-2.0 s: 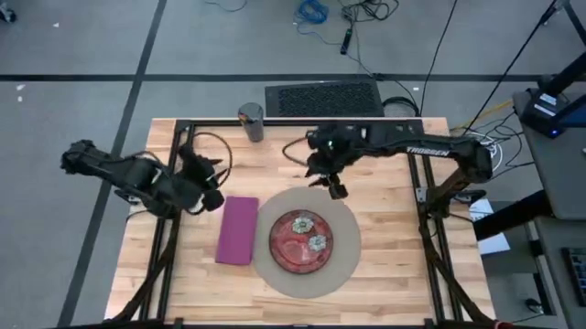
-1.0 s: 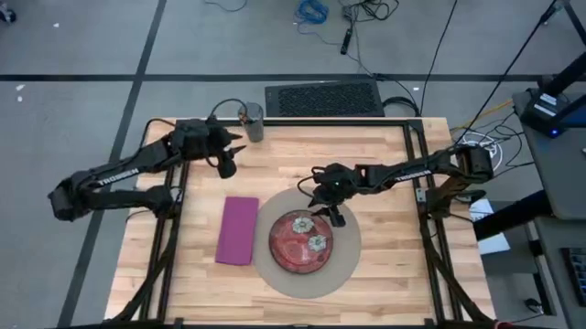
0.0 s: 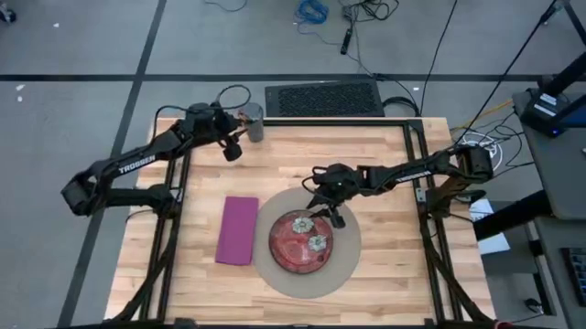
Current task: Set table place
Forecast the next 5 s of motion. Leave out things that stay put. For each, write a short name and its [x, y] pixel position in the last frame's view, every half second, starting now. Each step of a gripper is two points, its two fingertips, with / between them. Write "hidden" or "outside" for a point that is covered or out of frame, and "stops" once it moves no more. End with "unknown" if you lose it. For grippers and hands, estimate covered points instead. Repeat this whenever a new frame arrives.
iridescent blue fork: [250, 125] [250, 125] [251, 125] [254, 127] [256, 127] [257, 126] [254, 122] [245, 117] [239, 139] [235, 179] [231, 220]
left gripper: [244, 119]/[249, 129] [247, 120]/[251, 130] [252, 120]/[254, 123] [251, 120]/[252, 122] [251, 120]/[252, 122] [252, 118]/[253, 120] [250, 113]/[251, 116] [243, 111]/[244, 114] [238, 131]/[239, 133] [235, 163]/[236, 165] [233, 195]/[234, 197]

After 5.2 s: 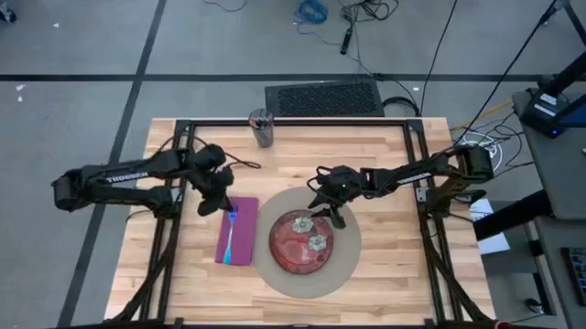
iridescent blue fork: [230, 236] [236, 233] [236, 231] [238, 227] stops
left gripper: [232, 208]/[233, 209] [237, 208]/[239, 209] [237, 207]/[240, 208] [234, 203]/[241, 201] [235, 198]/[244, 195] [241, 173]/[245, 177] [226, 156]/[228, 165] [216, 157]/[218, 165] [219, 160]/[220, 168] [221, 162]/[222, 170] [225, 163]/[226, 171]
right gripper: [307, 207]/[310, 216] [307, 207]/[310, 216] [307, 208]/[310, 216] [307, 208]/[310, 216] [304, 207]/[308, 215] [296, 184]/[298, 193] [285, 144]/[286, 154] [274, 125]/[275, 135] [262, 123]/[264, 132] [255, 122]/[256, 130] [255, 122]/[255, 129]

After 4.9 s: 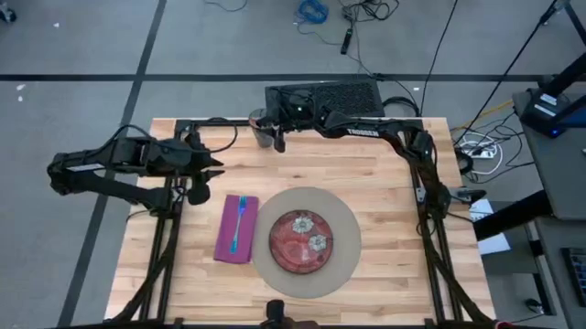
iridescent blue knife: [260, 129] [260, 129] [260, 129] [259, 129] [259, 127] [260, 122] [262, 114] [269, 115] [287, 134] [307, 164] [327, 194]
left gripper: [224, 164]/[225, 172] [227, 163]/[228, 170] [227, 163]/[228, 170] [228, 163]/[229, 170] [228, 163]/[229, 170] [228, 163]/[229, 170] [228, 163]/[229, 170] [231, 168]/[232, 175] stops
right gripper: [255, 122]/[255, 130] [255, 122]/[255, 127] [254, 123]/[255, 126] [253, 122]/[253, 125] [252, 118]/[252, 121] [253, 109]/[253, 112] [256, 98]/[256, 101] [265, 102]/[265, 105] [280, 128]/[280, 131] [303, 154]/[302, 158] [326, 180]/[325, 185]

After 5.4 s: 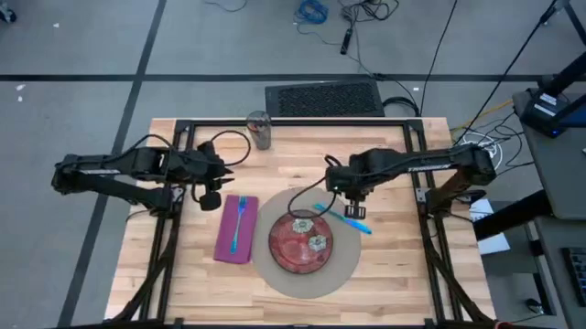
left gripper: [234, 172]/[235, 179] [237, 172]/[238, 180] [239, 172]/[240, 180] [240, 173]/[241, 181] [242, 175]/[243, 183] [247, 180]/[247, 188] [251, 184]/[251, 191] stops
right gripper: [344, 200]/[342, 207] [340, 204]/[337, 212] [336, 208]/[334, 217] [335, 211]/[333, 218] [331, 219]/[330, 224] [332, 216]/[331, 221] [334, 213]/[333, 218] [336, 210]/[336, 215] [340, 204]/[340, 210] stops

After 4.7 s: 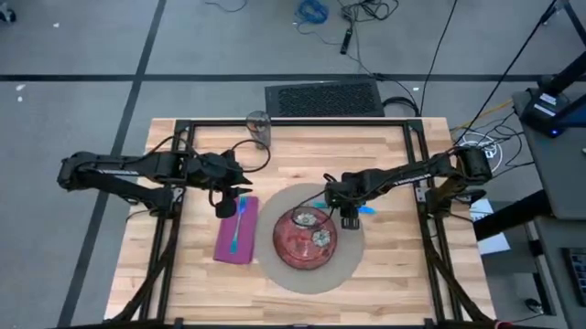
iridescent blue knife: [344, 207] [345, 207] [342, 208] [344, 205] [345, 204] [345, 205] [344, 204] [347, 203] [350, 201] [353, 195] [353, 194]
red flowered plate: [305, 238] [305, 238] [304, 237] [305, 236] [305, 235] [305, 235] [305, 235] [305, 235] [308, 233] [314, 228] [315, 228]
round taupe placemat: [309, 239] [309, 239] [309, 238] [309, 236] [309, 235] [309, 235] [309, 235] [309, 235] [312, 233] [318, 228] [319, 228]
left gripper: [253, 183]/[253, 190] [253, 184]/[253, 191] [253, 187]/[253, 195] [253, 187]/[253, 195] [253, 187]/[253, 195] [253, 190]/[253, 197] [253, 190]/[253, 197] [261, 206]/[261, 214] [268, 218]/[266, 226] stops
right gripper: [341, 203]/[341, 210] [341, 205]/[341, 211] [338, 206]/[338, 212] [342, 203]/[342, 209] [347, 201]/[347, 208] [353, 202]/[353, 208] [358, 202]/[358, 207] [358, 201]/[358, 205] [356, 198]/[357, 201] [354, 191]/[356, 195] [348, 193]/[351, 198]

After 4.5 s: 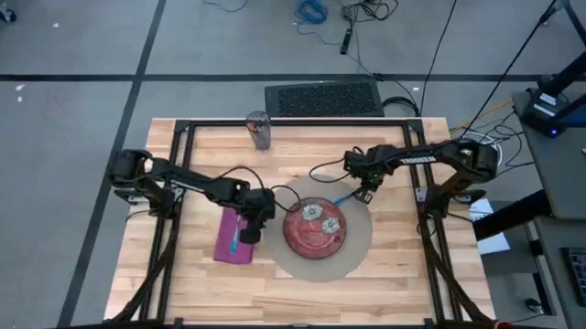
iridescent blue knife: [353, 195] [353, 194] [353, 194] [352, 201] [353, 222] [354, 229] [354, 230] [354, 229] [351, 226] [346, 221] [341, 216]
red flowered plate: [314, 228] [315, 228] [316, 228] [312, 233] [305, 245] stops
round taupe placemat: [318, 228] [319, 228] [319, 228] [316, 234] [311, 245] [310, 249] stops
right gripper: [354, 191]/[356, 195] [348, 193]/[351, 198] [342, 194]/[345, 200] [341, 201]/[344, 207] [345, 220]/[346, 225] [352, 227]/[353, 232] [357, 227]/[358, 232] [361, 226]/[362, 230] [359, 220]/[360, 223] [348, 206]/[350, 208] [337, 192]/[340, 193]

